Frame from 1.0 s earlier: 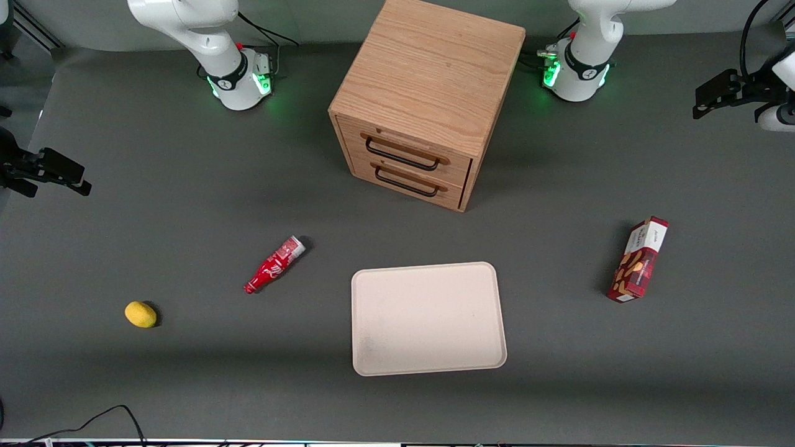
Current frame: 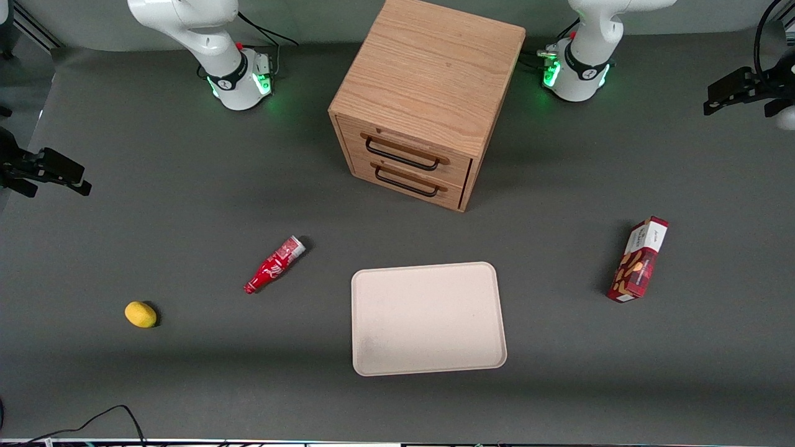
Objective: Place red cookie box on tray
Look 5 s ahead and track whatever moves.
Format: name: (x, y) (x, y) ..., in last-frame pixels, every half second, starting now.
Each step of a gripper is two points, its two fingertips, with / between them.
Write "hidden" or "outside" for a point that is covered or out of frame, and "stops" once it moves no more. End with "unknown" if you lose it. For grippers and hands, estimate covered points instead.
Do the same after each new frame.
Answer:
red cookie box: (638, 260) (638, 260) (638, 260) (638, 260) (638, 260) (638, 260) (637, 260) (638, 260) (666, 251) (709, 200) (648, 183)
gripper: (706, 111)/(763, 112) (706, 111)/(763, 112) (738, 127)/outside (699, 188)/(745, 206) (647, 238)/(683, 253) (633, 249)/(667, 265) (627, 253)/(651, 264) (633, 258)/(641, 261) (657, 254)/(664, 257) (708, 205)/(717, 207) (644, 180)/(654, 181)

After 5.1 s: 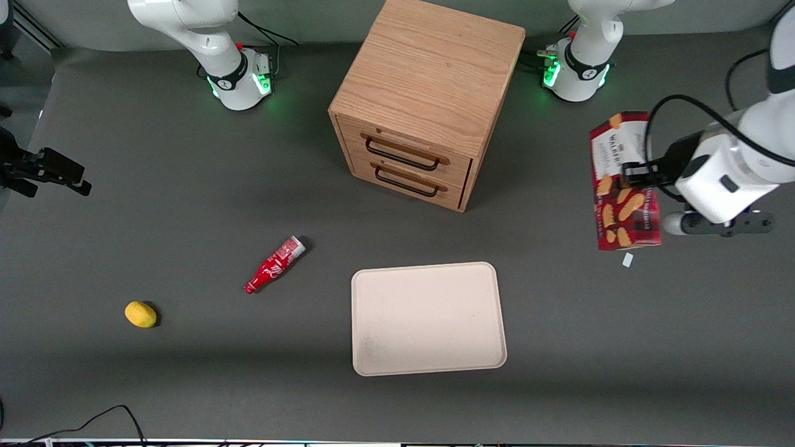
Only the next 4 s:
red cookie box: (625, 181) (563, 240) (517, 285) (501, 303) (497, 305) stops
gripper: (618, 185)/(628, 185) (541, 252)/(549, 250) (506, 294)/(514, 292) (497, 303)/(504, 302) (493, 306)/(500, 305) (482, 306)/(507, 303) (488, 300)/(525, 294) (540, 244)/(587, 234) (682, 169)/(739, 166)

